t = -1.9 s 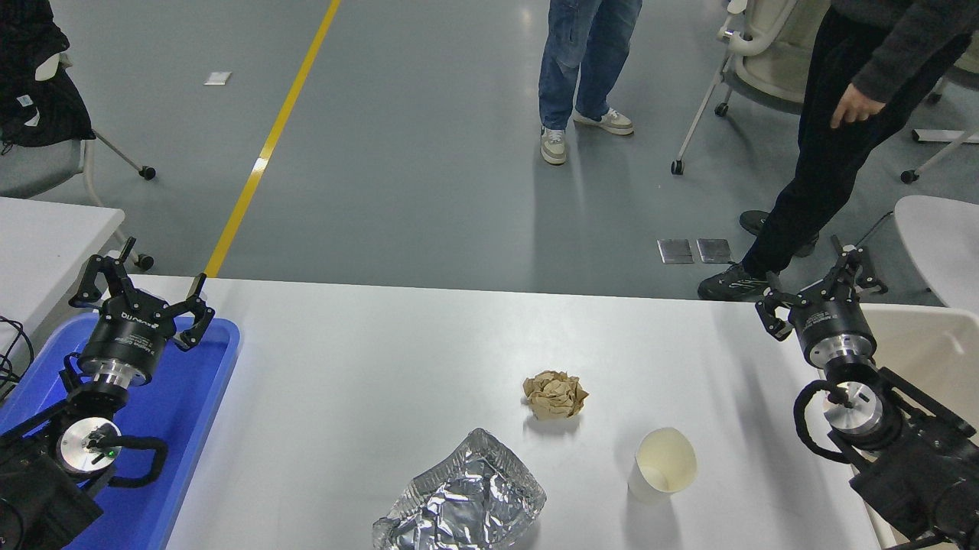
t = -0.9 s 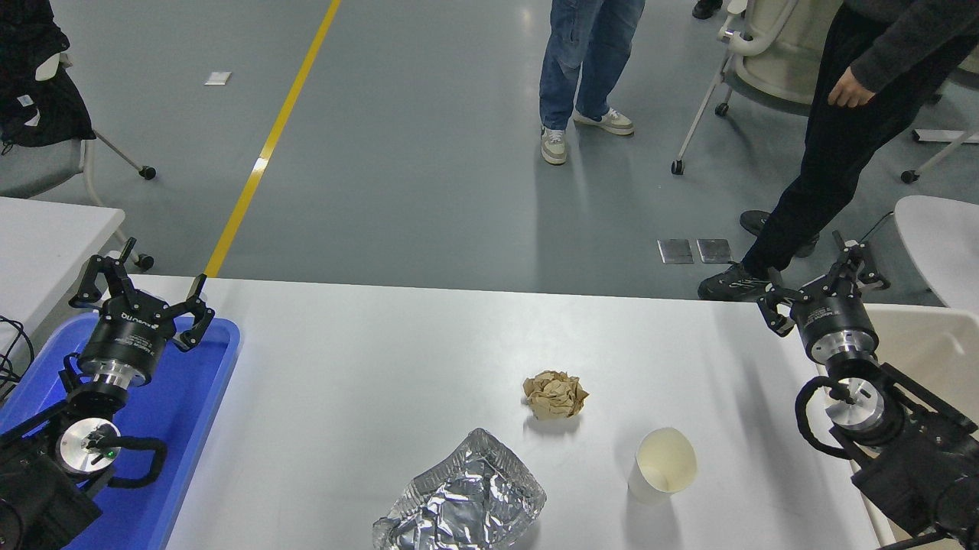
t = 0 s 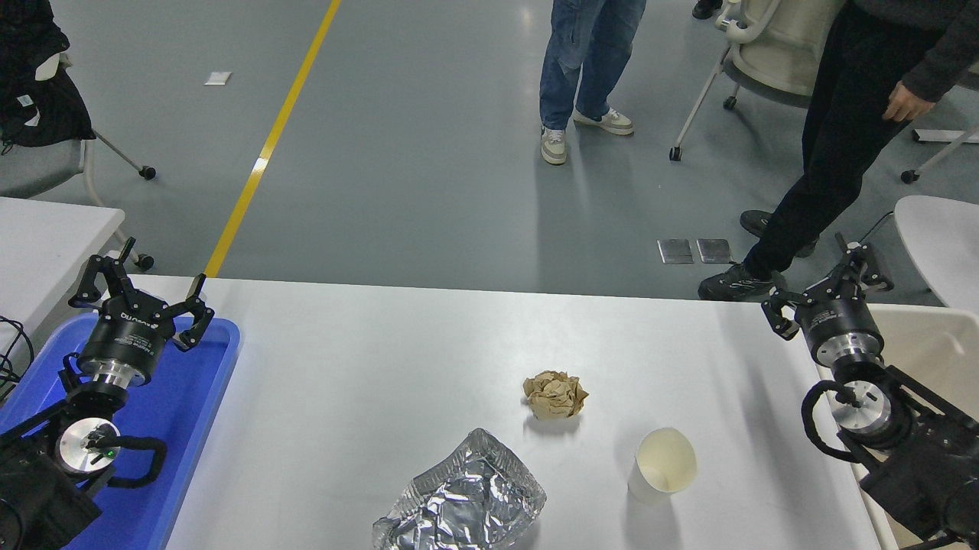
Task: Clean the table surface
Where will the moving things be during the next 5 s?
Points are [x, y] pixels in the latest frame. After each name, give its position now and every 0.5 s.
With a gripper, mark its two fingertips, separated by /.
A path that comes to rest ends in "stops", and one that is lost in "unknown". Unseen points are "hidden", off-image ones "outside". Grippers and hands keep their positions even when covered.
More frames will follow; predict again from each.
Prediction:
robot's right gripper: [843, 233]/[783, 267] [864, 219]/[805, 257] [849, 220]/[802, 267] [819, 252]/[809, 305] [790, 346]/[814, 380] [763, 423]/[796, 442] [758, 412]/[792, 443] [735, 443]/[775, 470] [699, 463]/[743, 487] [672, 463]/[714, 486] [660, 458]/[699, 476]

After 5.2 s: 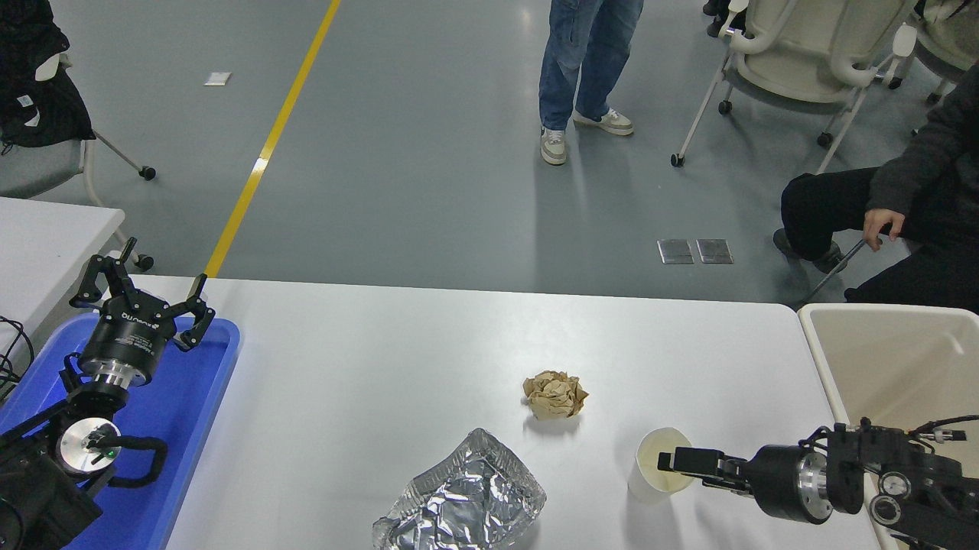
white paper cup: [661, 467] [665, 472] [674, 477] [751, 448] [845, 396] [910, 344] [935, 323] [945, 335] [955, 378] [955, 428] [956, 446]
robot's right gripper: [656, 460]/[692, 475] [670, 474]/[670, 474] [682, 478]/[682, 478] [755, 450]/[755, 450] [863, 386]/[863, 386] [914, 348]/[914, 348] [949, 316]/[949, 316] [962, 337]/[962, 337] [977, 389]/[977, 389] [971, 437]/[971, 437] [948, 433]/outside

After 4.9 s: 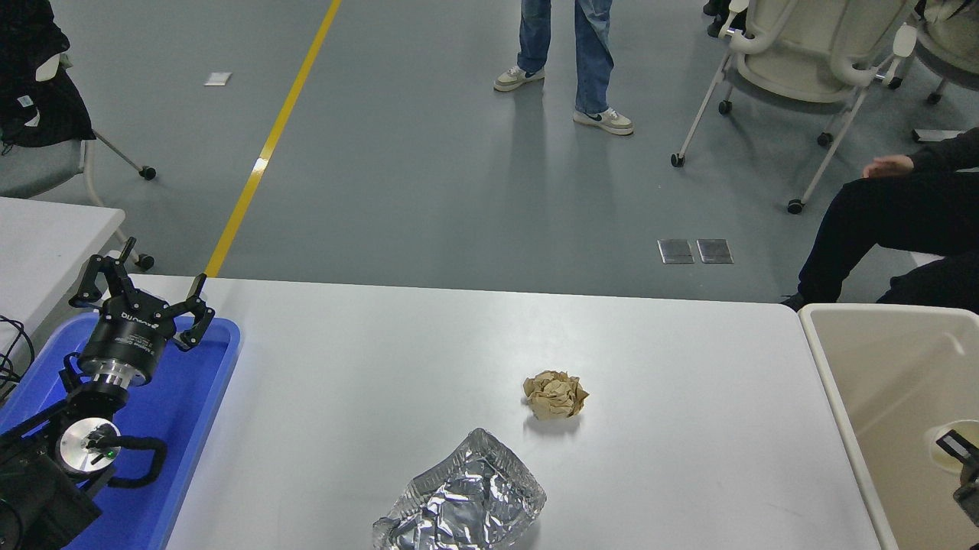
robot's right gripper: [964, 447]/outside [962, 424]/outside outside outside [874, 289]/[863, 349] [783, 263]/[749, 316] [752, 265]/[710, 311] [733, 270]/[700, 319] [702, 275]/[705, 327] [721, 358]/[753, 394] [733, 461]/[777, 494]

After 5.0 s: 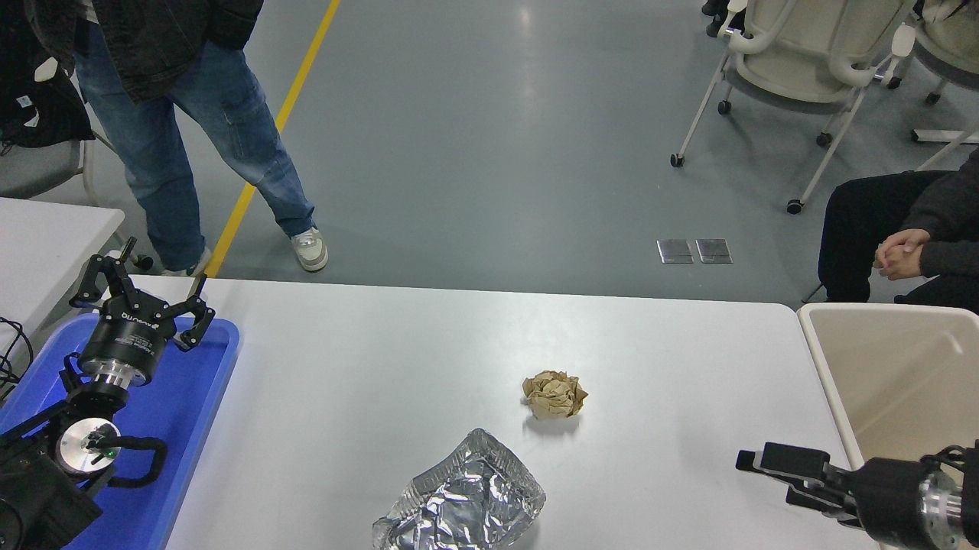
crumpled aluminum foil tray: [462, 506] [462, 506] [462, 506] [462, 506] [462, 506] [462, 506] [462, 506] [462, 506] [472, 514] [480, 514] [526, 492]
robot's right gripper: [732, 463]/[777, 496] [696, 500]/[741, 536] [613, 513]/outside [546, 531]/outside [502, 529]/outside [481, 536]/outside [472, 539]/outside outside outside outside [545, 539]/[545, 539]

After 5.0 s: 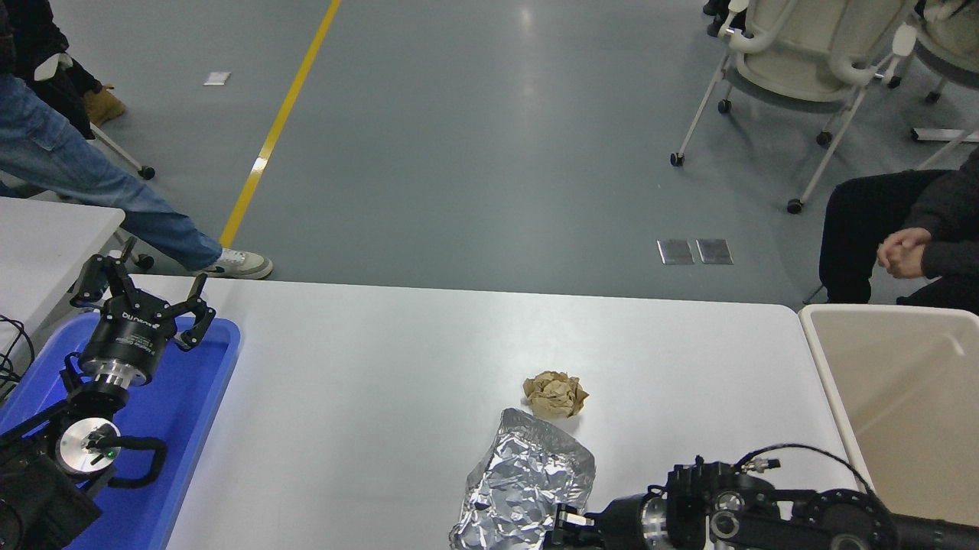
crumpled aluminum foil tray: [523, 493] [647, 442] [750, 373] [835, 319] [893, 296] [945, 296] [955, 322] [954, 360] [951, 377] hidden hidden
robot's right gripper: [543, 540]/[543, 540] [650, 486]/[650, 486] [760, 407]/[760, 407] [850, 354]/[850, 354] [893, 336]/[893, 336] [966, 333]/[966, 333] outside outside [976, 434]/[976, 434] [945, 408]/outside outside

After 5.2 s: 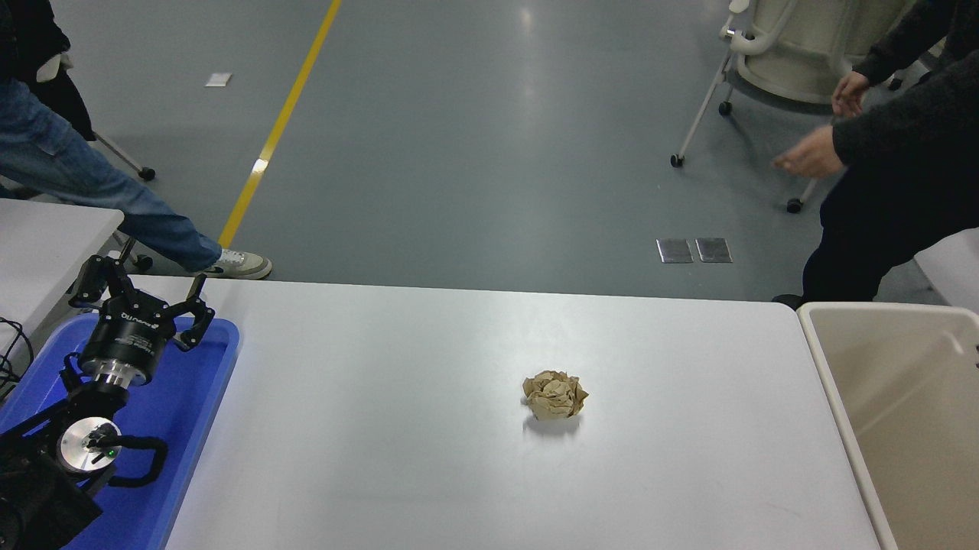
robot's right gripper: outside outside [903, 239]/[900, 303] [786, 230]/[772, 293] [704, 246]/[681, 306] [675, 265]/[649, 322] [676, 279]/[651, 334] [653, 277]/[646, 333] [602, 332]/[631, 371] [540, 382]/[584, 397] [516, 381]/[563, 375]

